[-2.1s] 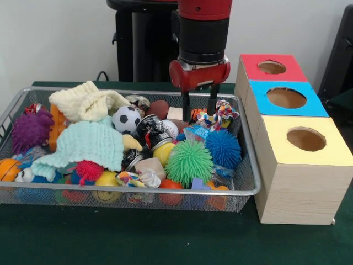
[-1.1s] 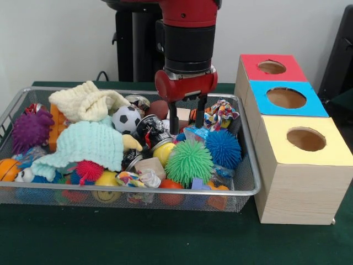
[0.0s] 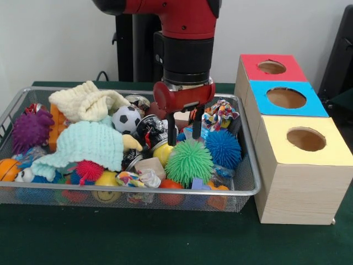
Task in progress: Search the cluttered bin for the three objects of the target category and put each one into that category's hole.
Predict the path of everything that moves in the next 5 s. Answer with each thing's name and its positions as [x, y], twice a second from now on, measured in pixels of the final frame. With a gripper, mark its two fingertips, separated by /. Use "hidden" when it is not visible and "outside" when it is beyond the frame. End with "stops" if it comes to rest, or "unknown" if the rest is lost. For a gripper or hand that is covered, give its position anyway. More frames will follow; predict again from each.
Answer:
yellow plush chick: [129, 144] [129, 144] [129, 144] [129, 144] [129, 144] [128, 144] [127, 145] [124, 147] [121, 146] [115, 142] [104, 136]
mint green cloth: [84, 147] [84, 147] [84, 147] [84, 147] [84, 147] [84, 147] [83, 147] [80, 147] [80, 146] [78, 145] [73, 142]
gripper: [191, 138]/[175, 144] [185, 146]/[169, 152] [179, 143]/[164, 149] [165, 124]/[152, 130] [154, 126]/[141, 134] [152, 133]/[139, 140] [150, 141]/[137, 149] [141, 147]/[128, 154] [135, 147]/[122, 154] [119, 147]/[119, 147] [108, 139]/[108, 139]

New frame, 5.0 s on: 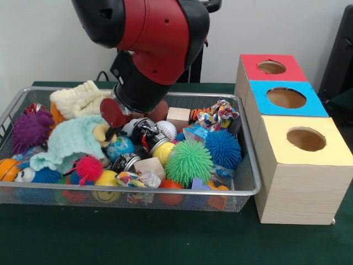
yellow plush chick: [104, 136] [110, 124] [134, 73] [157, 39] [194, 25] [217, 27] [247, 49] [268, 64] [266, 64] [262, 62] [263, 58]
mint green cloth: [73, 142] [75, 140] [81, 142] stops
gripper: [109, 140]/[109, 140] [110, 134]/[110, 134] [137, 88]/[137, 88] [157, 41]/[157, 41] [199, 22]/[199, 22] [221, 23]/[221, 23] [251, 45]/[251, 45] [276, 62]/[276, 62] [274, 63]/[274, 63] [269, 61]/[269, 61] [270, 57]/[270, 57]

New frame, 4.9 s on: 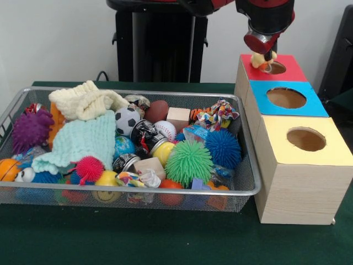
yellow plush chick: [263, 59] [263, 55] [265, 54] [268, 57] [270, 60] [271, 61] [273, 60] [274, 60] [275, 61] [278, 66] [280, 67]
gripper: [270, 57]/[270, 57] [269, 51]/[269, 51] [272, 57]/[272, 57] [276, 62]/[276, 62] [278, 64]/[278, 64] [279, 64]/[279, 64] [282, 63]/[282, 63] [283, 63]/[283, 63] [284, 65]/[284, 65] [289, 70]/[289, 70] [290, 70]/[290, 70]

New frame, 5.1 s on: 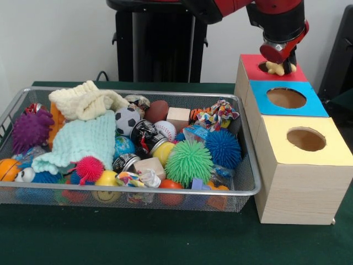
yellow plush chick: [280, 67] [280, 68] [281, 68] [279, 68] [276, 68] [273, 68] [272, 68] [272, 69] [271, 69] hidden hidden
gripper: [290, 70]/[290, 70] [290, 71]/[290, 71] [291, 71]/[291, 71] [289, 71]/[289, 71] [285, 71]/[285, 71] [280, 69]/[280, 69] [278, 71]/[278, 71] [278, 71]/[278, 71] [277, 70]/[277, 70] [279, 64]/[271, 76] [279, 64]/[271, 76]

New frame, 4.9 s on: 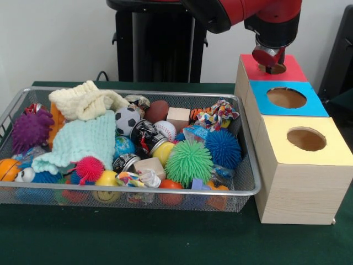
gripper: [279, 64]/[271, 76] [278, 64]/[271, 76] [278, 63]/[271, 76] [277, 62]/[269, 74] [272, 53]/[264, 65] [266, 57]/[258, 68] [261, 74]/[254, 84] [255, 84]/[247, 93] [236, 90]/[226, 98] [203, 87]/[189, 94] [179, 75]/[164, 81]

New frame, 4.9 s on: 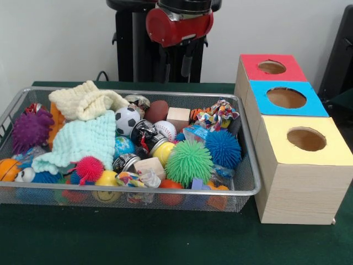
mint green cloth: [81, 142] [81, 142] [81, 142] [81, 142] [81, 142] [81, 142] [80, 143] [79, 144] [77, 145] [72, 144] [61, 139]
small red spiky ball: [89, 169] [89, 169] [89, 169] [89, 169] [89, 169] [89, 169] [90, 170] [87, 171] [82, 172] [76, 170] [72, 164]
gripper: [181, 76]/[165, 82] [175, 71]/[160, 78] [155, 76]/[141, 85] [150, 102]/[139, 112] [140, 119]/[129, 130] [122, 131]/[111, 141] [113, 151]/[102, 162] [112, 164]/[102, 175] [104, 163]/[95, 175] [92, 157]/[84, 169] [73, 146]/[66, 159]

